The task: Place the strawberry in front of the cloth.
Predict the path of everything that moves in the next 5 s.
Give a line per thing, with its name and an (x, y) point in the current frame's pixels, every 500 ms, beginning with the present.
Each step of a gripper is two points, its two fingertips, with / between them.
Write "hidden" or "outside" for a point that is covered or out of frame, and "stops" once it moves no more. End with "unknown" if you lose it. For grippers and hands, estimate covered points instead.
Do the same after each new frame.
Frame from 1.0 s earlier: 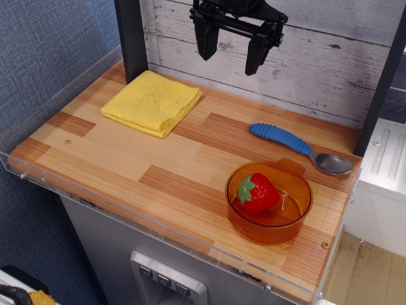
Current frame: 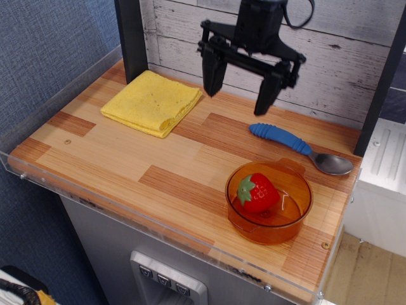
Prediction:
red toy strawberry: (258, 193) (258, 193) (258, 193) (260, 193) (266, 194) (272, 195) (272, 193) (263, 184) (257, 163) (203, 132) (131, 130)
black robot gripper: (211, 96)/(258, 116) (226, 138)/(275, 161) (242, 168)/(289, 192) (242, 179)/(288, 204) (249, 185)/(294, 211) (247, 193)/(289, 217) (247, 199)/(284, 219) (237, 192)/(277, 210) (230, 174)/(273, 190) (176, 142)/(219, 154) (108, 144)/(149, 151)

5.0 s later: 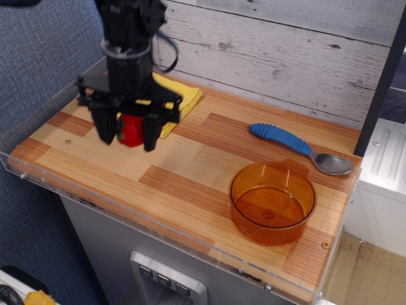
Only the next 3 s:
red toy strawberry: (131, 130) (95, 140) (79, 150) (75, 153) (77, 153) (88, 156) (99, 159)
black robot gripper: (108, 144)/(149, 151) (75, 156)/(112, 157) (59, 166)/(95, 165) (51, 169)/(92, 167) (36, 155)/(84, 154) (58, 120)/(109, 124) (81, 85)/(134, 93)

